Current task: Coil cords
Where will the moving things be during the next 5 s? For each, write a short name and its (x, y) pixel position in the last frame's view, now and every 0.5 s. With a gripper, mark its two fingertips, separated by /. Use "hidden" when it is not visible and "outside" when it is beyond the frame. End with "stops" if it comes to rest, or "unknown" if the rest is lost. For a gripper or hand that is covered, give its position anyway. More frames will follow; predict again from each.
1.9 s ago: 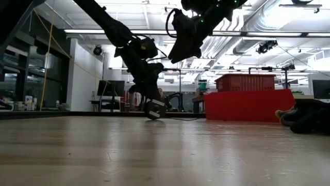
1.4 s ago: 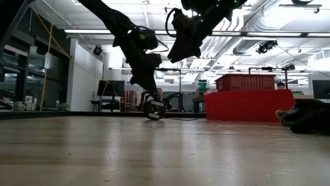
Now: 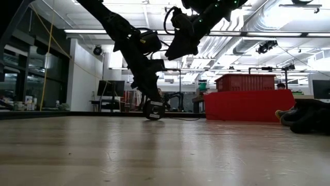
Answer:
black spool with cord: (154, 110) (155, 108) (153, 88) (148, 26) hidden hidden hidden hidden hidden hidden hidden
robot's left gripper: (155, 96)/(157, 95) (154, 99)/(155, 99) (153, 86)/(153, 86) (141, 1)/(141, 0) outside outside outside outside outside outside outside
robot's right gripper: (167, 56)/(169, 59) (167, 51)/(170, 54) (175, 31)/(178, 35) (181, 17)/(182, 23) outside outside outside outside outside outside outside

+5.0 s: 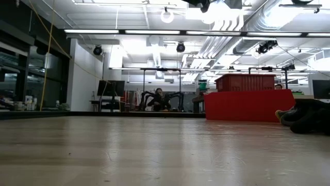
robot's right gripper: outside outside outside/(176, 2) outside outside outside outside outside outside outside outside

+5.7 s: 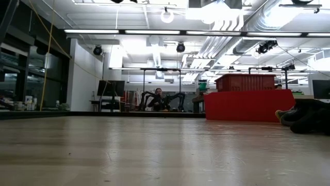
black spool with cord: hidden hidden hidden hidden hidden (144, 46) (129, 105) (136, 109) (139, 113) (142, 116) (142, 116)
robot's left gripper: outside outside outside outside outside (141, 27)/(141, 27) (121, 92)/(121, 92) (119, 104)/(119, 103) (118, 92)/(120, 84) (102, 76)/(105, 67) (113, 64)/(115, 56)
robot's right gripper: outside outside outside outside outside (161, 21)/(163, 27) (174, 45)/(176, 49) (184, 60)/(187, 65) (188, 58)/(191, 63) (218, 55)/(220, 61) (210, 34)/(212, 43)

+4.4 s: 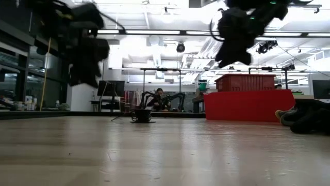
robot's left gripper: (95, 84)/(97, 75) (114, 64)/(117, 56) (98, 61)/(94, 52) (92, 69)/(88, 63) (91, 70)/(86, 62) (91, 70)/(86, 63) (90, 73)/(85, 65) (90, 73)/(85, 65) (90, 73)/(85, 66) (89, 73)/(84, 65) (85, 36)/(78, 26)
robot's right gripper: (215, 62)/(217, 67) (211, 34)/(213, 43) (211, 33)/(214, 39) (228, 37)/(232, 43) (221, 33)/(221, 41) (233, 26)/(229, 34) (256, 27)/(251, 34) (259, 46)/(255, 48) stops

